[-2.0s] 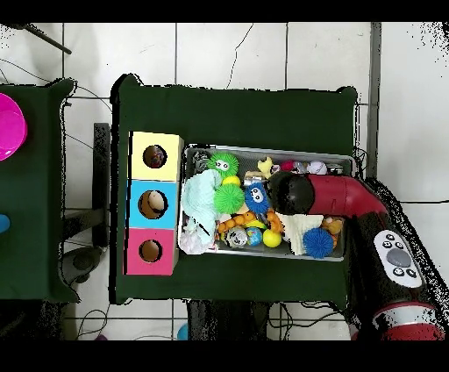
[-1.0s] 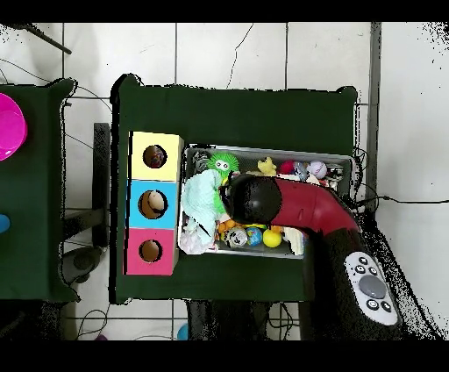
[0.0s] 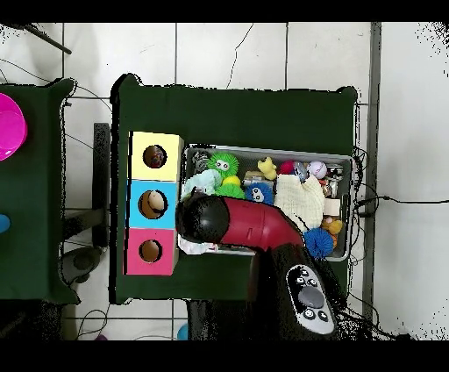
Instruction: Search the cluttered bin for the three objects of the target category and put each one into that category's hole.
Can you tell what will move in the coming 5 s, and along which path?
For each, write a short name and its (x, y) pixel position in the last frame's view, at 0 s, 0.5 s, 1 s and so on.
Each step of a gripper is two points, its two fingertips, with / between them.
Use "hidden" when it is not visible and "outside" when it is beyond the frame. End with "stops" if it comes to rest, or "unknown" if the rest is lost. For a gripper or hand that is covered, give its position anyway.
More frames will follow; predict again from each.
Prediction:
colorful polka-dot packet: (199, 197) (186, 203) (170, 205) (159, 201) (148, 189) (139, 187) (143, 189) (144, 188) (142, 188) (137, 186) (145, 170)
gripper: (198, 205)/(198, 205) (183, 213)/(183, 213) (167, 215)/(167, 215) (158, 209)/(158, 209) (147, 191)/(147, 191) (138, 191)/(138, 191) (144, 190)/(144, 190) (145, 189)/(145, 189) (143, 192)/(143, 192) (136, 192)/(136, 192) (146, 174)/(146, 174)

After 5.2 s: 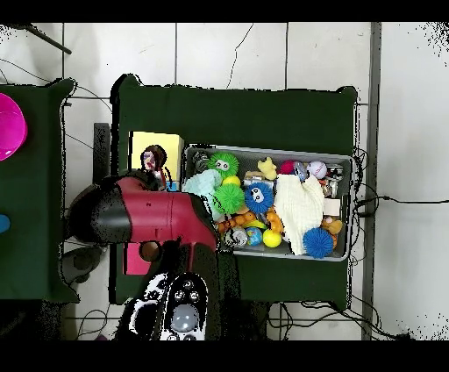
colorful polka-dot packet: (149, 162) (155, 150) (150, 143) (147, 139) (148, 138) (149, 140) (151, 144) (155, 147) (157, 150) stops
gripper: (151, 169)/(151, 169) (157, 156)/(157, 156) (152, 151)/(152, 151) (149, 144)/(149, 144) (151, 143)/(151, 143) (152, 146)/(152, 146) (152, 149)/(152, 149) (156, 152)/(156, 152) stops

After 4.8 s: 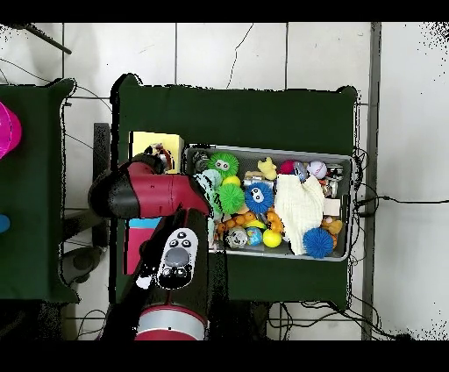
colorful polka-dot packet: (157, 151) (157, 150) (155, 148) (153, 145) (151, 146) (150, 150) (150, 152) (150, 153) (149, 151) stops
pink plastic bowl: (0, 130) (0, 130) (0, 128) (0, 126) (0, 123) (2, 116) (5, 98) (5, 91) (4, 92) (1, 96) hidden
gripper: (158, 151)/(158, 151) (158, 152)/(158, 152) (157, 154)/(157, 154) (153, 155)/(166, 151) (153, 155)/(166, 151) (151, 159)/(165, 154) (151, 161)/(165, 156) (151, 161)/(165, 156) (149, 167)/(163, 162) (142, 169)/(156, 164) (143, 168)/(158, 162)

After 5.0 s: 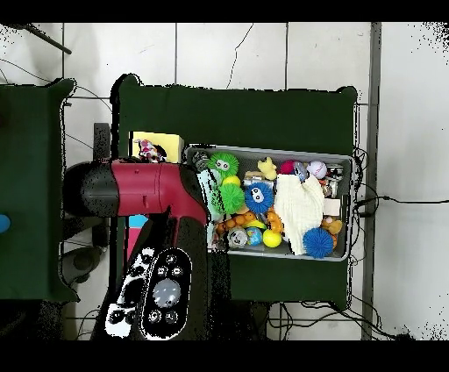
gripper: (144, 167)/(158, 162) (152, 165)/(152, 165) (152, 167)/(152, 167) (147, 169)/(147, 169) (145, 169)/(145, 169) (145, 168)/(145, 168) (146, 157)/(146, 157) (149, 144)/(149, 144) stops

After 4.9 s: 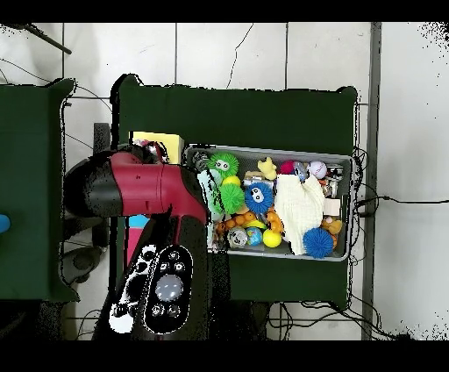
colorful polka-dot packet: (147, 150) (147, 150) (147, 150) (147, 150) (147, 150) (147, 150) (148, 150) (148, 151) (149, 151) (151, 153) (154, 157)
gripper: (149, 145)/(149, 145) (149, 146)/(149, 146) (151, 146)/(151, 146) (153, 147)/(153, 147) (154, 150)/(154, 150) (155, 151)/(155, 151) (155, 152)/(155, 152) (156, 155)/(156, 155) stops

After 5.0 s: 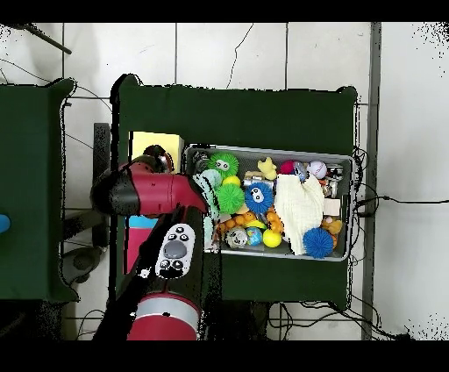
gripper: (159, 155)/(159, 155) (158, 150)/(158, 150) (156, 154)/(156, 154) (150, 170)/(150, 170) (140, 186)/(140, 186) (170, 173)/(170, 173) (244, 155)/(244, 155) (273, 166)/(273, 166) (278, 184)/(278, 184) (279, 198)/(279, 198) (290, 199)/(290, 199)

